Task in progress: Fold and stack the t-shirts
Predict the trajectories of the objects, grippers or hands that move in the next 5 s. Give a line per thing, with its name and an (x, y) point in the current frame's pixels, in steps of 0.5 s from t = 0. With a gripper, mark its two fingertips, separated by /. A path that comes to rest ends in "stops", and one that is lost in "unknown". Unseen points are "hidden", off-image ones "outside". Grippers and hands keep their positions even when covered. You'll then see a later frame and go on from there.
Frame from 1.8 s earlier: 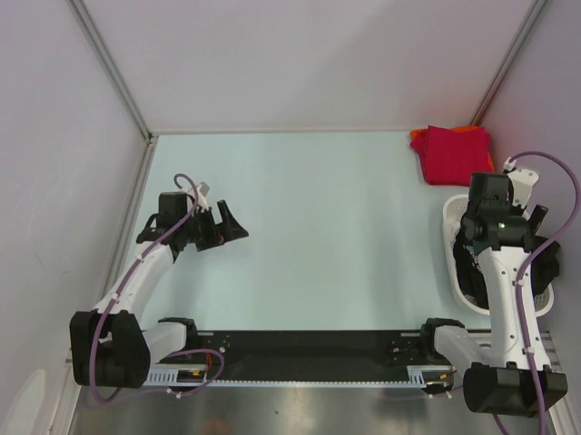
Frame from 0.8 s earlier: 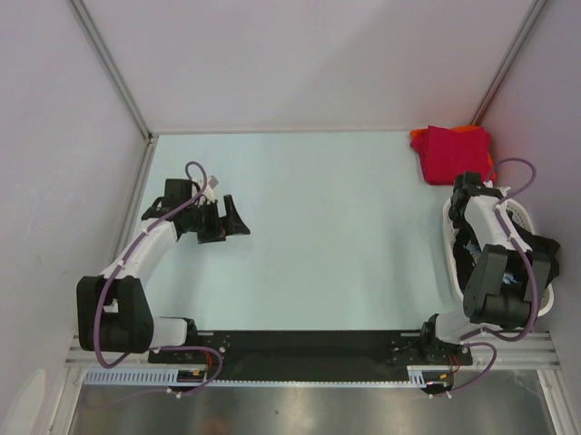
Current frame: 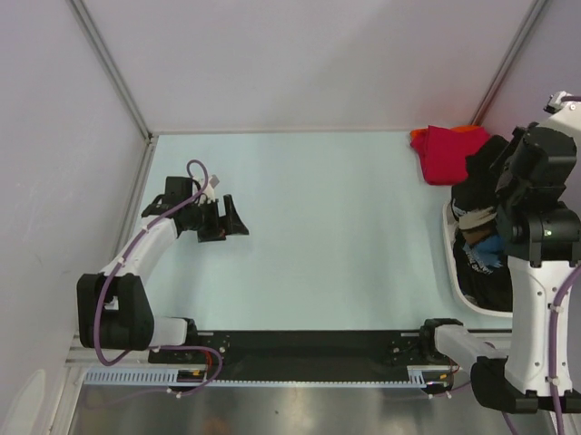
black t-shirt with brushstroke print: (486, 222) (382, 216) (287, 214) (273, 207) (324, 206) (304, 216) (268, 166) (316, 176) (351, 217) stops
robot's left gripper: (226, 237)/(247, 232) (223, 236)/(246, 231) (218, 238)/(242, 233) (211, 235)/(236, 230) (162, 179)/(195, 168) (112, 183)/(149, 164) (123, 192)/(159, 176) (163, 187)/(199, 176) (222, 201)/(253, 199) (244, 239)/(272, 240) (240, 247)/(268, 249)
robot's right gripper: (516, 148)/(516, 148) (332, 108)/(332, 108) (227, 120)/(227, 120) (286, 74)/(286, 74) (387, 87)/(387, 87) (246, 124)/(246, 124) (236, 81)/(236, 81) (427, 68)/(465, 68) (400, 148)/(436, 147) (369, 232)/(396, 235) (342, 257)/(364, 258)

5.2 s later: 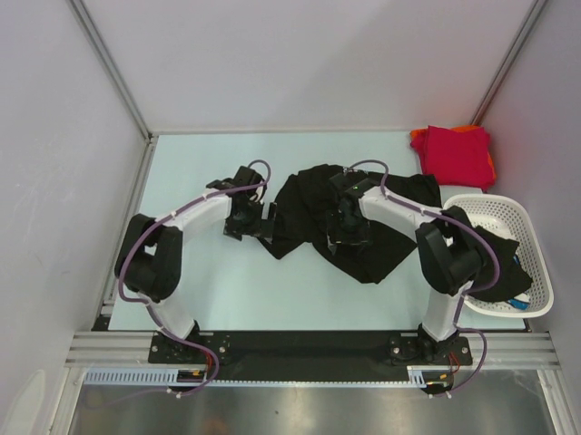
black t-shirt with brushstroke print: (351, 217) (351, 217) (351, 217) (351, 217) (351, 217) (351, 217) (351, 217) (351, 217) (335, 203) (297, 190) (321, 230)
robot's left gripper: (242, 238)/(270, 241) (246, 223)/(273, 226) (243, 227)/(270, 229) (239, 225)/(265, 228) (238, 227)/(265, 230) (237, 227)/(264, 231) (236, 226)/(262, 230) (253, 225)/(253, 225) (231, 199)/(231, 199) (175, 156)/(175, 156) (100, 194)/(100, 194)
robot's right gripper: (335, 253)/(357, 252) (332, 243)/(353, 239) (332, 240)/(351, 235) (340, 236)/(360, 229) (347, 240)/(367, 233) (343, 247)/(360, 240) (348, 240)/(352, 238) (351, 237)/(351, 237) (377, 199)/(377, 199) (440, 148)/(440, 148) (530, 194)/(530, 194)

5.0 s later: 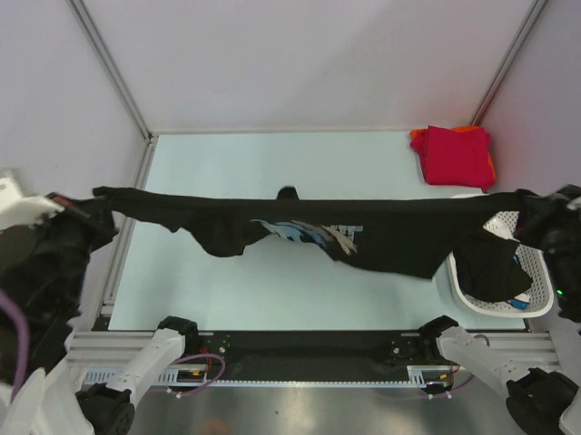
black t-shirt with brushstroke print: (322, 228) (312, 247) (281, 146) (286, 165) (313, 189) (320, 227) (323, 255) (305, 167) (263, 123) (304, 172) (318, 182)
robot's left gripper: (106, 193)/(106, 193) (159, 136)/(159, 136) (160, 67)/(160, 67) (183, 118)/(183, 118) (163, 163)/(163, 163) (133, 191)/(133, 191) (163, 174)/(163, 174) (193, 70)/(193, 70) (169, 55)/(169, 55) (208, 113)/(208, 113) (211, 69)/(211, 69)
robot's right gripper: (523, 194)/(523, 194) (461, 162)/(461, 162) (411, 61)/(411, 61) (439, 128)/(439, 128) (451, 160)/(451, 160) (492, 188)/(492, 188) (461, 192)/(461, 192) (406, 75)/(406, 75) (418, 81)/(418, 81) (436, 144)/(436, 144) (404, 101)/(404, 101)

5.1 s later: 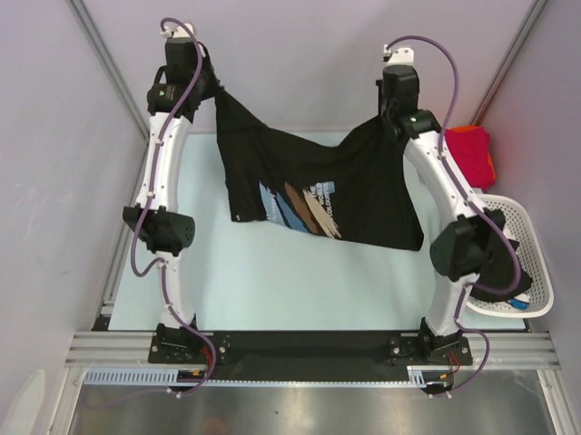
black t-shirt with brushstroke print: (320, 181) (257, 76) (287, 203) (301, 209) stops
robot's left gripper: (214, 81)/(214, 81) outside (195, 197)/(213, 188) (172, 221)/(202, 203) (211, 152)/(240, 141) (232, 159)/(257, 149) (224, 159)/(248, 149) (226, 162)/(250, 152) (228, 155)/(251, 145) stops
robot's right gripper: (394, 99)/(394, 99) (385, 26)/(385, 26) (404, 155)/(425, 153) (422, 211)/(461, 216) (396, 177)/(426, 180) (366, 170)/(391, 173) (353, 163)/(375, 168) (354, 176)/(373, 181) (361, 183)/(361, 183) (358, 181)/(372, 182) (354, 177)/(367, 179)

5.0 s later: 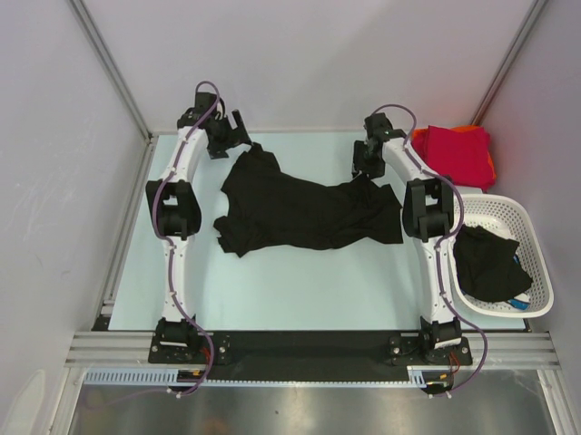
black t-shirt with brushstroke print: (301, 209) (301, 209) (301, 209) (302, 203) (304, 156) (301, 173) (291, 241) (291, 254) (277, 215) stops
robot's left gripper: (228, 155)/(251, 144) (226, 153)/(247, 140) (247, 154)/(247, 154) (240, 140)/(240, 140) (162, 39)/(162, 39) (142, 127)/(142, 127) (95, 138)/(95, 138) (186, 146)/(186, 146) (200, 128)/(222, 114) (199, 167)/(224, 154) (218, 126)/(241, 114)
robot's right gripper: (354, 178)/(368, 179) (358, 179)/(358, 179) (360, 183)/(360, 183) (364, 166)/(364, 166) (408, 94)/(408, 94) (464, 138)/(464, 138) (495, 164)/(495, 164) (407, 156)/(407, 156) (373, 145)/(401, 145) (375, 150)/(408, 150) (368, 165)/(397, 165)

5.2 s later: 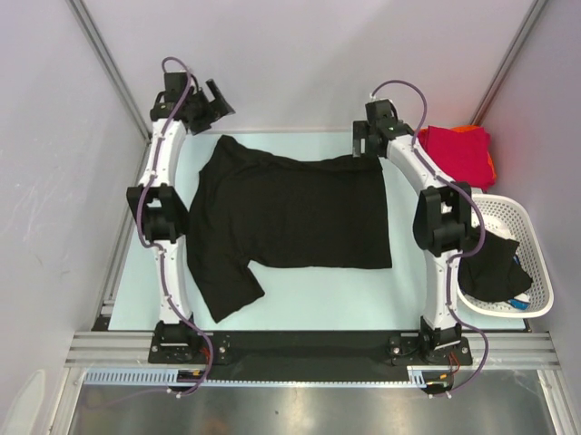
black t-shirt with brushstroke print: (277, 218) (277, 218) (277, 218) (277, 218) (277, 218) (276, 224) (275, 234) stops
robot's left gripper: (211, 126)/(232, 111) (202, 149)/(202, 149) (217, 182)/(217, 182) (229, 232)/(229, 232) (229, 243)/(229, 243) (226, 257)/(226, 257) (220, 266)/(220, 266) (219, 168)/(249, 162) (208, 154)/(234, 144) (206, 157)/(229, 145) (205, 165)/(221, 155)
robot's right gripper: (362, 154)/(390, 153) (363, 163)/(375, 163) (367, 201)/(367, 201) (368, 218)/(368, 218) (369, 240)/(369, 240) (370, 247)/(370, 247) (376, 253)/(376, 253) (368, 177)/(383, 176) (374, 179)/(388, 179) (365, 183)/(377, 183) (366, 182)/(371, 183)

